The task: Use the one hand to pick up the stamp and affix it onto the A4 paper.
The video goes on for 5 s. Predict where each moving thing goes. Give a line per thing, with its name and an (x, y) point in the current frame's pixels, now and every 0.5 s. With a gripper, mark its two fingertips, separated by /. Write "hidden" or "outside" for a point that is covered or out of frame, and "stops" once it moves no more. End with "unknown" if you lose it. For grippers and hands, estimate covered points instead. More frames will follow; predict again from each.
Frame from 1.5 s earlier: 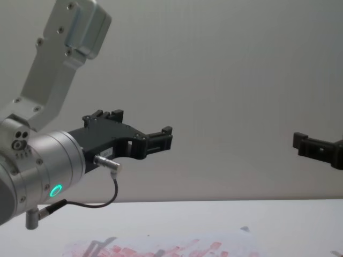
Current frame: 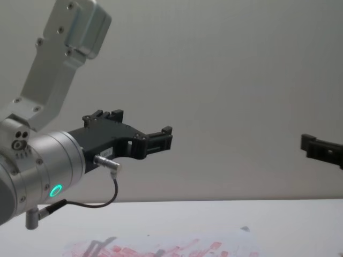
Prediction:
wooden block stamp: hidden hidden hidden hidden hidden hidden hidden (333, 243) (298, 220) (242, 212) (215, 246)
right gripper: (305, 142)/(342, 136) outside outside outside outside outside outside outside (286, 228)/(306, 220) (231, 220)/(250, 212) (205, 249)/(224, 248)

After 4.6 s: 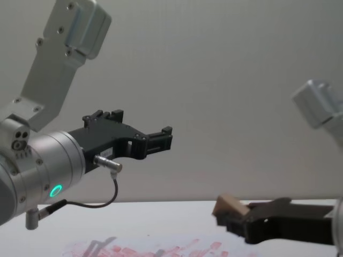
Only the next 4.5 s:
wooden block stamp: (231, 210) (211, 254) (204, 256) (212, 247) (237, 187) (302, 170) hidden hidden hidden hidden
right gripper: (220, 219)/(239, 211) (202, 256)/(220, 256) (197, 256)/(216, 256) (202, 256)/(220, 248) (227, 193)/(246, 186) (289, 177)/(310, 171) outside outside outside outside

